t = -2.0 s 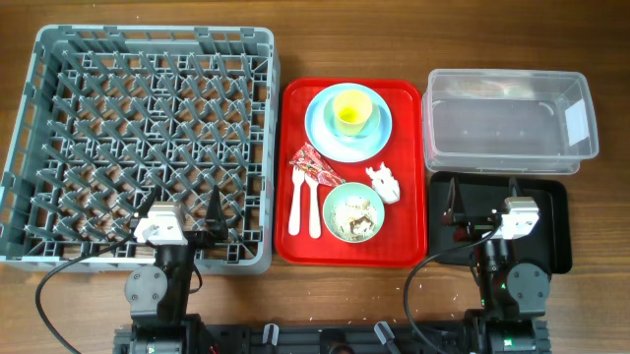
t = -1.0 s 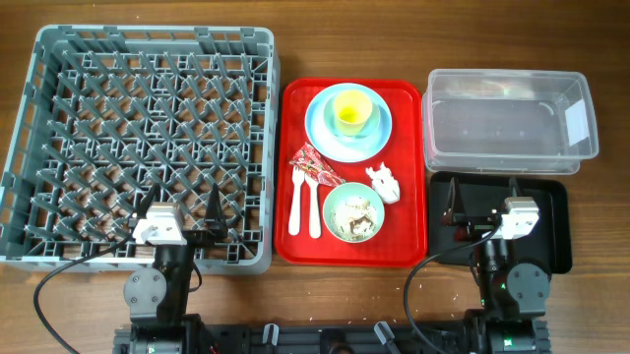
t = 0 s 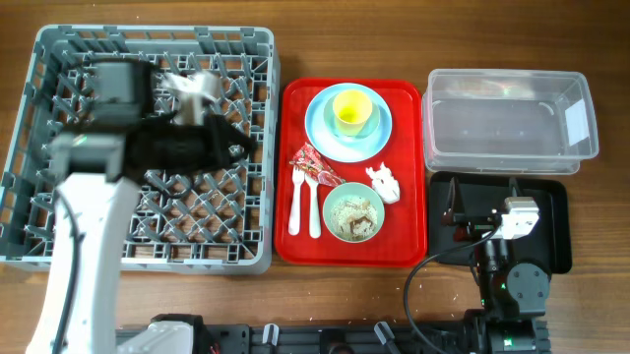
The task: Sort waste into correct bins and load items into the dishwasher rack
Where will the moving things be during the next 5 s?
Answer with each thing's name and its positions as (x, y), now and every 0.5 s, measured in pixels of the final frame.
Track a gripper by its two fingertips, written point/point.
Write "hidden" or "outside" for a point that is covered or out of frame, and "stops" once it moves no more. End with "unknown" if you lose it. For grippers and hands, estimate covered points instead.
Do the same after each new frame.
robot's left gripper: (250, 144)/(254, 143) (310, 197)/(355, 211) (313, 177)/(358, 193) (319, 140)/(364, 152) (319, 165)/(330, 166) (307, 169)/(320, 169) (193, 130)/(247, 113) stops
robot's right gripper: (456, 179)/(510, 179) (456, 179)/(510, 179) (456, 179)/(510, 179) (456, 179)/(510, 179) (456, 179)/(510, 179) (456, 179)/(510, 179) (442, 184)/(487, 177) (417, 194)/(417, 194) (400, 192)/(411, 199) (386, 191)/(396, 199) (431, 139)/(432, 140)

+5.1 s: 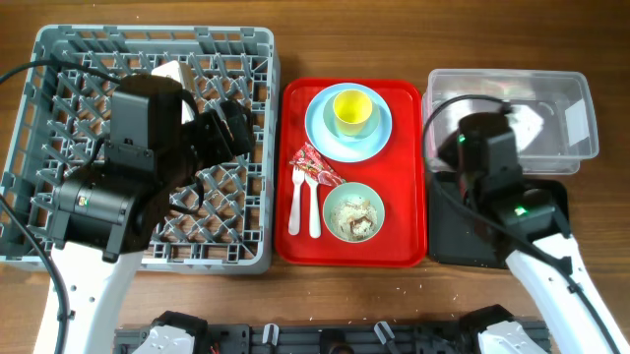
red wrapper: (316, 165) (316, 165) (316, 165) (316, 165) (316, 165) (381, 147) (463, 124) (455, 123) stops
green bowl: (353, 212) (353, 212) (353, 212) (353, 212) (353, 212) (353, 212) (353, 212) (353, 212) (353, 212) (362, 212) (388, 212)
robot's right gripper: (474, 132)/(475, 132) (476, 95)/(523, 119) (321, 171)/(334, 167) (312, 161)/(329, 153) (316, 169)/(334, 161) (341, 119)/(341, 119) (465, 102)/(490, 109) (376, 181)/(385, 181) (318, 219)/(334, 220) (336, 212)/(343, 211) (355, 207)/(362, 207)

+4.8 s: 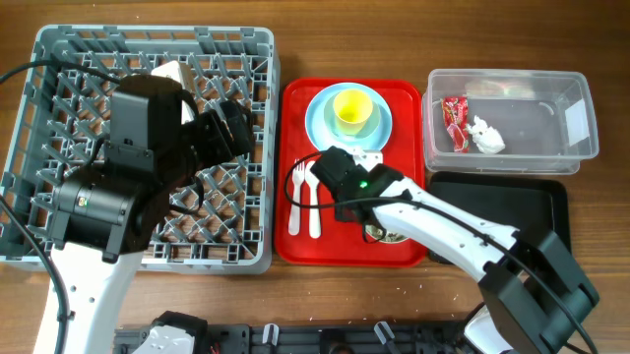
robot's right gripper: (359, 203)/(366, 204) (355, 212)/(363, 212) (354, 186)/(370, 186) (437, 208)/(438, 208) (428, 201)/(440, 204) (426, 195)/(433, 196) (423, 191)/(431, 192) (419, 192)/(428, 193) (419, 191)/(432, 190) (359, 197)/(369, 197) (343, 213)/(358, 211)

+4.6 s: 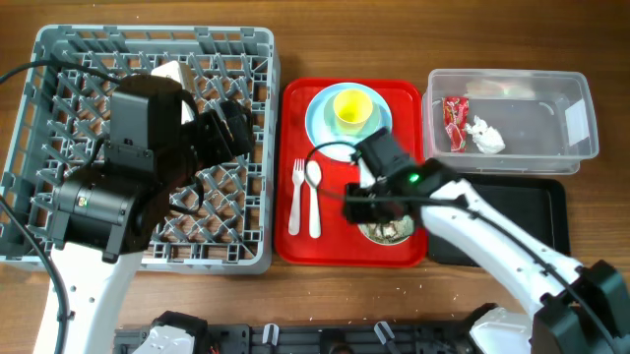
green bowl: (386, 214) (389, 211) (391, 207) (393, 205) (393, 205) (393, 205) (406, 206) (473, 200) (487, 196) (491, 189) (497, 181)
robot's right gripper: (344, 211)/(355, 211) (341, 216)/(355, 214) (364, 250)/(368, 249) (347, 245)/(351, 244) (349, 204)/(366, 203) (360, 209)/(371, 208) (370, 212)/(370, 212) (446, 177)/(447, 177) (496, 186)/(496, 186) (507, 184)/(507, 184) (517, 176)/(517, 176)

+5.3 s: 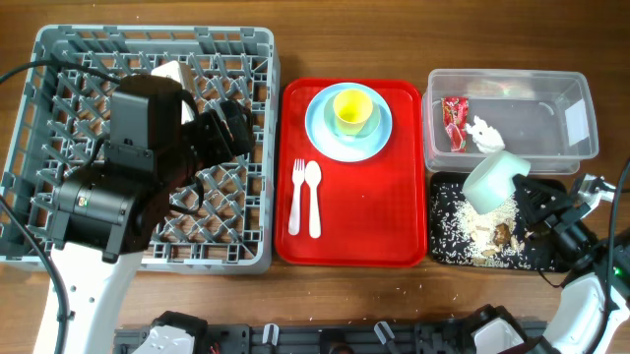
green bowl: (495, 182) (452, 161) (409, 141) (366, 120) (362, 204) stops
robot's right gripper: (515, 178)/(515, 178) (526, 169)/(526, 170) (540, 106)/(540, 106) (364, 109)/(365, 110) (339, 198)/(358, 194) (402, 200)/(425, 201) (417, 204)/(433, 206) (424, 203)/(430, 203) (427, 207)/(430, 207) (422, 206)/(432, 204) (403, 129)/(458, 130)

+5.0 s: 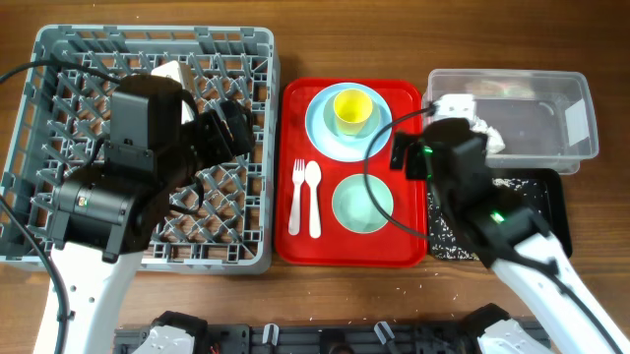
white plastic spoon: (314, 199) (314, 199) (314, 199) (314, 199) (314, 199) (314, 199) (314, 199) (314, 199) (315, 199) (286, 149) (247, 161)
robot's left gripper: (193, 131)/(247, 114) (193, 131)/(247, 114) (193, 131)/(247, 114) (193, 131)/(247, 114) (193, 131)/(247, 114) (193, 131)/(247, 114) (224, 161)/(266, 148) (308, 198)/(321, 198) (308, 194)/(318, 194) (293, 134)/(295, 134) (225, 124)/(251, 123)
robot's right gripper: (403, 129)/(458, 130) (412, 112)/(470, 116) (390, 138)/(439, 137) (389, 139)/(438, 137) (429, 107)/(481, 116) (451, 98)/(504, 111) stops

